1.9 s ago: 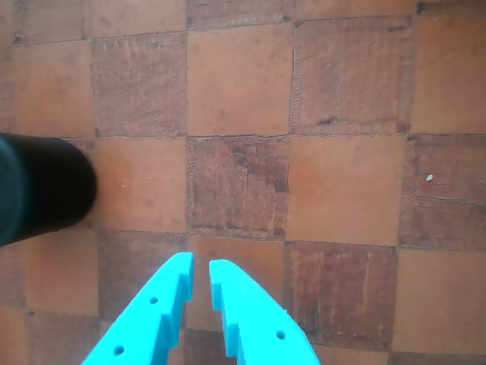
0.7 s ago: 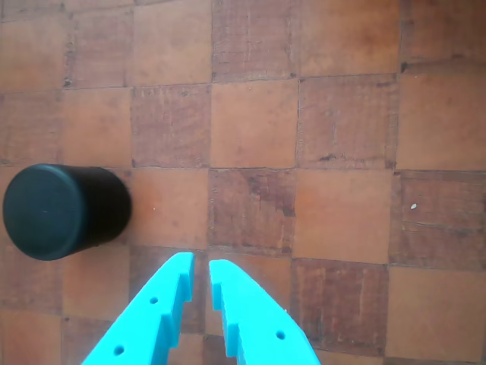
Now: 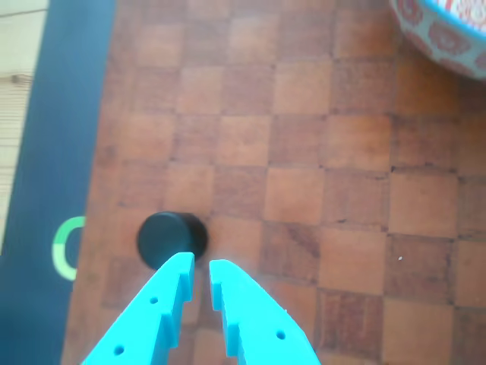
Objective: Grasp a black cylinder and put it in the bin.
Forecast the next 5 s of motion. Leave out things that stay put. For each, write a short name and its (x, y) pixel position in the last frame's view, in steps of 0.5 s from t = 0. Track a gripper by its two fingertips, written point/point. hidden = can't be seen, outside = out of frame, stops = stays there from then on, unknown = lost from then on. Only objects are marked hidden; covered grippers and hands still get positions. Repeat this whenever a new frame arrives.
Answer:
black cylinder: (172, 240) (185, 202) (190, 175) (230, 204) (270, 233) (287, 257) (294, 276) (287, 278) (264, 281) (254, 282) (251, 282)
turquoise gripper: (188, 254)/(216, 262) (188, 254)/(216, 262) (188, 254)/(216, 262) (188, 254)/(315, 263) (188, 254)/(408, 268) (188, 254)/(405, 268) (188, 254)/(385, 263) (188, 254)/(364, 259) (188, 254)/(350, 258) (187, 254)/(314, 254) (187, 254)/(310, 254)

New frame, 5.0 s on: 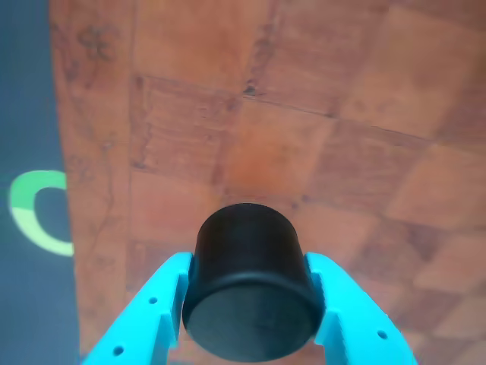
black cylinder: (251, 282) (251, 282) (251, 282) (251, 282) (251, 269) (251, 201) (270, 156) (322, 86) hidden hidden hidden
turquoise gripper: (187, 254)/(310, 254) (187, 254)/(310, 254) (187, 254)/(310, 254) (187, 254)/(310, 254) (187, 254)/(311, 254) (187, 255)/(319, 255) (188, 255)/(258, 260) (188, 254)/(216, 262) stops

